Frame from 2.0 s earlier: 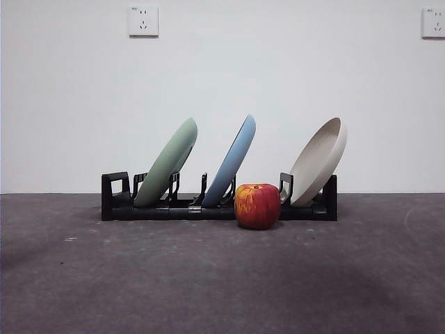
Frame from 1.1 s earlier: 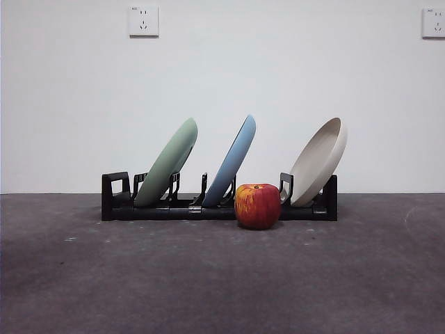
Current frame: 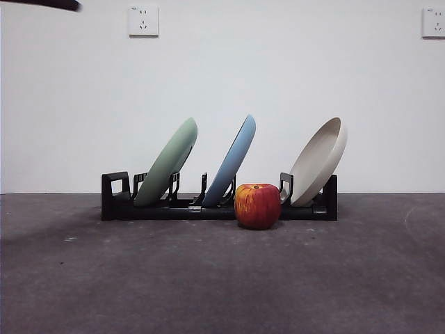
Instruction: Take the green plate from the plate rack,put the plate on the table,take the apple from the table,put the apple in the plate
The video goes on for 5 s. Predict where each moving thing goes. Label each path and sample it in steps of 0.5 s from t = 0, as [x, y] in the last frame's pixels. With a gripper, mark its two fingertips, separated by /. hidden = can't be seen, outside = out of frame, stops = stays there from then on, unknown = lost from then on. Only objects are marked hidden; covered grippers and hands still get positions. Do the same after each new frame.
green plate: [167, 163] [167, 163] [167, 163] [167, 162] [161, 124] [147, 40] [146, 71] [163, 228] [165, 246] stops
left gripper: [80, 8]/[111, 0] [150, 103]/[190, 94] [166, 146]/[198, 144] [182, 146]/[189, 146] [181, 141]/[187, 141] outside [176, 56]/[183, 54] [174, 227]/[182, 241] [181, 249]/[197, 277] [236, 166]/[248, 164] outside

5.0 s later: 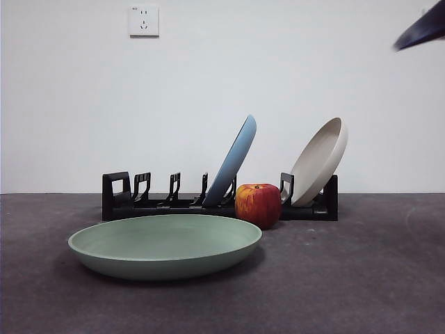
red apple: [257, 206] [257, 206] [257, 206] [259, 206] [258, 195] [227, 169] [168, 222] stops
right gripper: [369, 0]/[394, 48] [233, 140]/[288, 153] [227, 185]/[279, 191] [236, 196]/[284, 199] [237, 192]/[281, 191] [204, 164]/[253, 162] [138, 221]/[201, 211] [135, 227]/[207, 218] [207, 54]/[283, 85] outside outside

